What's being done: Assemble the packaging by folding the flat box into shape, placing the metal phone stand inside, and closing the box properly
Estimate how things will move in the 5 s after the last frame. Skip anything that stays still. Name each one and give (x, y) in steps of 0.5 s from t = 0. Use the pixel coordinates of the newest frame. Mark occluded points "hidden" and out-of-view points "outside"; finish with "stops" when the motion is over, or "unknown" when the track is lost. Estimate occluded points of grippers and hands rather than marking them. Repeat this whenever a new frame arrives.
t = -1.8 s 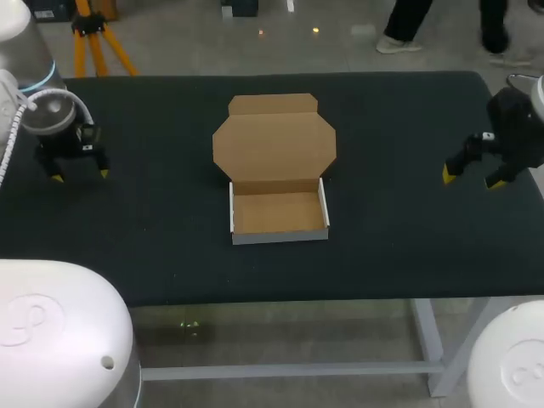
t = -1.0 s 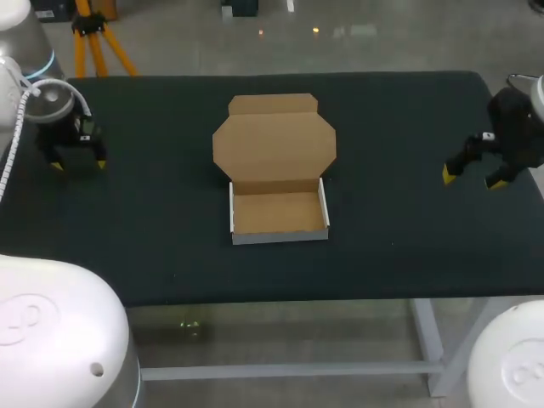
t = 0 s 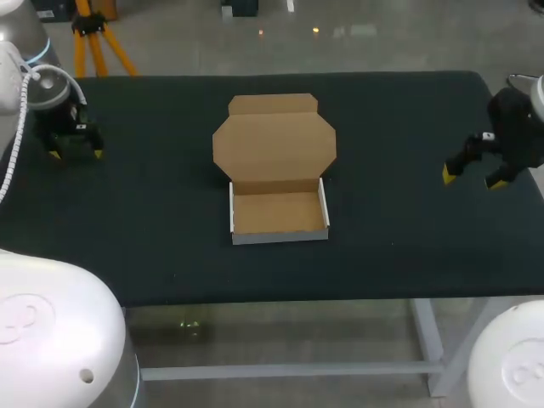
dark metal phone stand: (80, 126) (80, 126) (80, 126) (80, 126) (80, 126) (80, 126) (80, 126) (80, 125) (80, 122) (86, 122) (95, 127)
robot's left gripper: (77, 151) (78, 146) (80, 140) (82, 135) (81, 132) (82, 129) (81, 128) (81, 126) (80, 120) (86, 123) (96, 127)
robot's right gripper: (472, 179) (472, 179) (472, 179) (472, 179) (472, 179) (472, 179) (472, 179) (472, 179) (472, 179) (470, 178) (448, 168)

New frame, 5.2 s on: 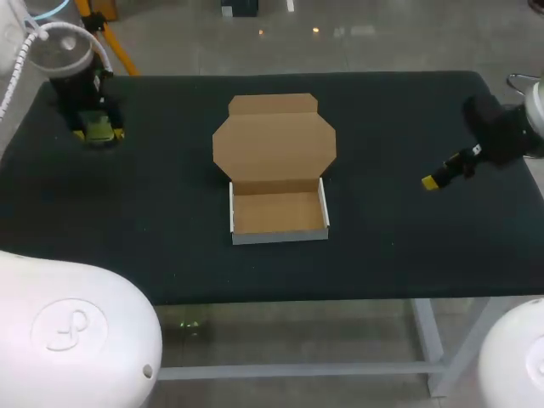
dark metal phone stand: (99, 131) (113, 138) (126, 145) (138, 148) (153, 153) (181, 163) (209, 174) (237, 184) (265, 196) (280, 202) (278, 201)
robot's left gripper: (101, 132) (114, 137) (127, 142) (137, 147) (153, 149) (173, 158) (208, 167) (241, 181) (272, 190) (289, 197) (282, 194)
robot's right gripper: (442, 173) (442, 182) (435, 192) (429, 195) stops

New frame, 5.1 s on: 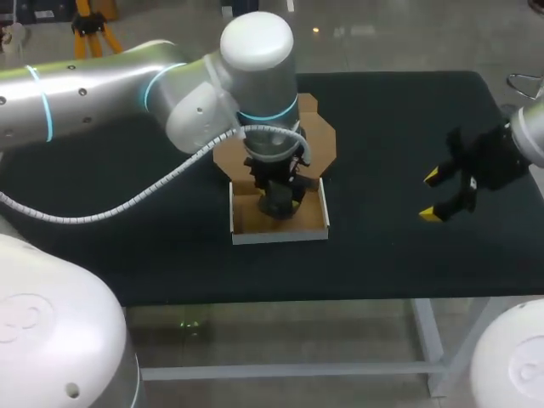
cardboard mailer box: (275, 170) (275, 170) (275, 170) (275, 170) (275, 170) (275, 170) (275, 170) (279, 174) (280, 184) stops
dark metal phone stand: (278, 201) (273, 206) (273, 209) (275, 210) (275, 210) (275, 210) (275, 211) (277, 213) (278, 224) stops
robot's left gripper: (280, 194) (275, 200) (275, 204) (273, 199) (273, 199) (272, 206) (274, 218) (280, 233) (281, 244) (277, 248) (282, 227)

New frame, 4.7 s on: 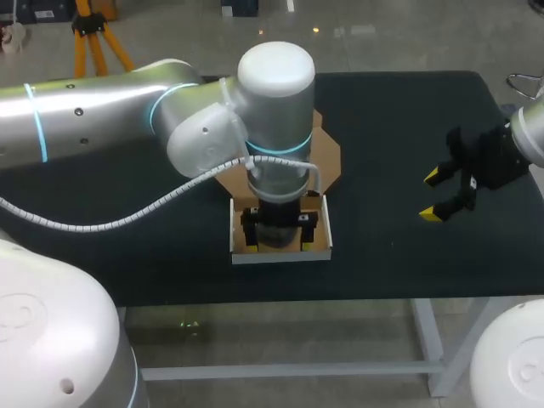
robot's left gripper: (279, 243) (278, 215) (253, 193) (238, 188) (219, 180) (194, 171) (191, 166) (190, 162) (191, 160) (196, 156) (212, 157)
robot's right gripper: (431, 196) (431, 196) (431, 196) (431, 196) (426, 184) (418, 157) (407, 147) (394, 137) (381, 122) (366, 115) (355, 110)

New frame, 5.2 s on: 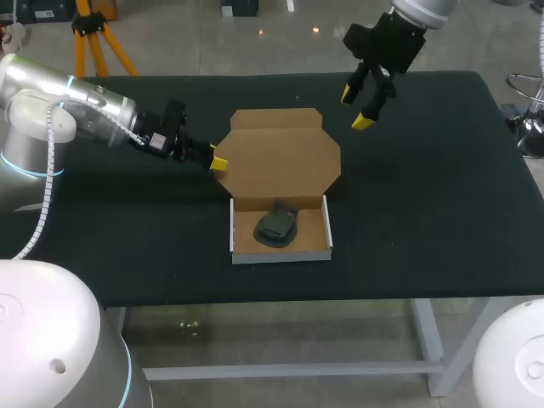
cardboard mailer box: (278, 186) (278, 186) (279, 186) (279, 186) (279, 187) (278, 187) (278, 189) (277, 192) (280, 199) stops
robot's left gripper: (219, 158) (232, 162) (235, 163) (237, 163) (238, 163) (235, 164) (235, 165) (235, 168) (235, 176) stops
robot's right gripper: (354, 110) (347, 108) (343, 107) (340, 107) (339, 107) (337, 105) (335, 97) (327, 91) stops

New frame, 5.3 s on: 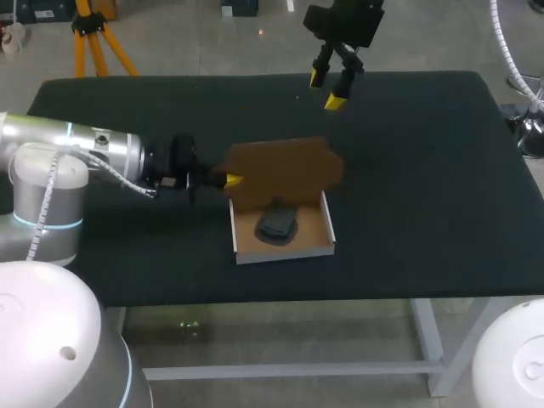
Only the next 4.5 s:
robot's right gripper: (323, 92) (315, 88) (302, 85) (286, 91) (279, 109) (278, 120) (276, 131) (277, 138) (278, 145) (277, 148)

